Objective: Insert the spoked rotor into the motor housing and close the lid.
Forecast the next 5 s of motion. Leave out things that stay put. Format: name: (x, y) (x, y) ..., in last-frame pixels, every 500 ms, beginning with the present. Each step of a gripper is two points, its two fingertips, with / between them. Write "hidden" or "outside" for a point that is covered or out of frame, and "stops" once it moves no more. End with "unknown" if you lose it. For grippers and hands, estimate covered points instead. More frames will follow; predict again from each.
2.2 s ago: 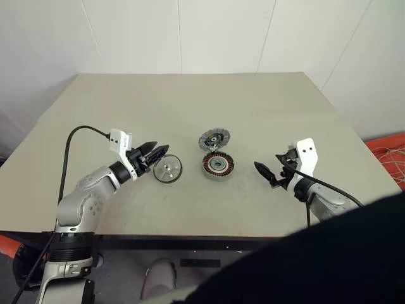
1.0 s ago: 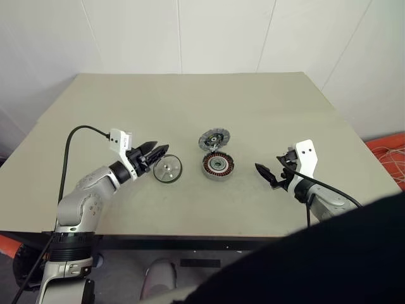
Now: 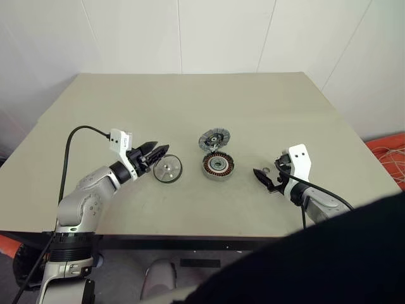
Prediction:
small metal ring: (266, 170) (266, 170) (265, 169) (253, 168) (231, 167) (222, 165) (218, 164) stops
right gripper: (253, 168)/(275, 162) (261, 170)/(271, 166) (264, 168)/(267, 167) (251, 167)/(254, 166) (230, 167)/(233, 165) (221, 165)/(224, 163) (217, 164)/(219, 162) stops

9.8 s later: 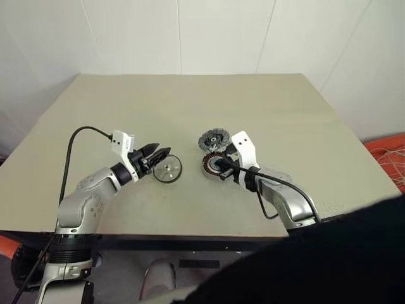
left gripper: (159, 144)/(171, 148) (159, 144)/(171, 148) (159, 144)/(171, 148) (159, 144)/(171, 148) (159, 144)/(171, 148) (159, 147)/(170, 151) (149, 158)/(152, 160) (144, 173)/(146, 175) (155, 174)/(157, 176) (159, 171)/(161, 174) (170, 167)/(168, 170)
right gripper: (215, 163)/(216, 161) (215, 163)/(216, 161) (215, 163)/(216, 161) (215, 163)/(217, 161) (215, 163)/(217, 161) (225, 146)/(227, 144) (237, 151)/(239, 150) (229, 160)/(231, 158) (229, 168)/(231, 166) (230, 167)/(232, 165) (230, 161)/(232, 159)

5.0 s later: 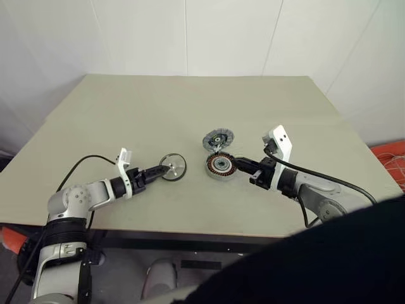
spoked rotor: (173, 167) (180, 166) (178, 167) (177, 167) (178, 165) (179, 165) (185, 164) (201, 163) (221, 158) (226, 158) (226, 158)
left gripper: (170, 167)/(168, 170) (177, 163)/(173, 167) (185, 164)/(180, 168) (182, 168)/(178, 171) (181, 168)/(178, 171) (182, 168)/(178, 171) (186, 166)/(183, 170) (200, 166)/(197, 170) (221, 160)/(217, 164) (227, 158)/(223, 163) (226, 158)/(222, 163)
right gripper: (230, 161)/(232, 159) (230, 158)/(232, 156) (230, 158)/(232, 156) (230, 158)/(232, 156) (230, 157)/(232, 155) (230, 157)/(232, 155) (232, 158)/(234, 156) (240, 158)/(242, 156) (244, 160)/(246, 159) (243, 165)/(245, 163) (241, 163)/(243, 161)

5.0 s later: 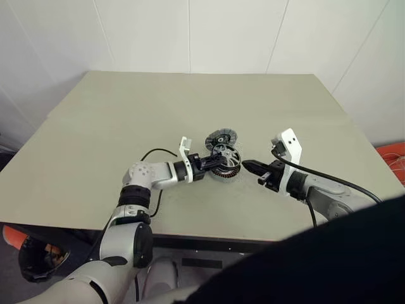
left gripper: (226, 158)/(222, 163) (226, 160)/(222, 164) (226, 161)/(222, 166) (216, 157)/(212, 162) (199, 151)/(197, 155) (198, 152)/(196, 156) (197, 154)/(195, 157) (197, 153)/(195, 156) (197, 150)/(196, 153) (201, 149)/(199, 151) (203, 149)/(201, 151)
right gripper: (241, 163)/(243, 161) (241, 161)/(243, 160) (241, 160)/(242, 158) (239, 159)/(241, 157) (236, 159)/(238, 157) (225, 162)/(227, 160) (214, 165)/(216, 163) (217, 163)/(219, 161) (232, 155)/(234, 153) (223, 162)/(225, 160) (217, 167)/(219, 165)

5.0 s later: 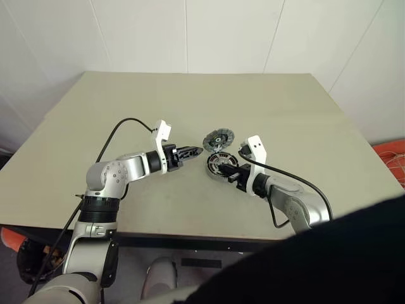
left gripper: (203, 149)/(201, 151) (203, 149)/(201, 151) (203, 151)/(201, 153) (204, 152)/(202, 155) (204, 153)/(202, 156) (206, 156)/(204, 159) stops
right gripper: (217, 167)/(219, 165) (235, 157)/(237, 155) (233, 179)/(239, 163) (234, 181)/(239, 162) (234, 182)/(238, 160) (237, 182)/(239, 159) (235, 183)/(235, 159) (237, 184)/(237, 159) (233, 179)/(232, 160) (228, 179)/(227, 158) (223, 176)/(226, 157)

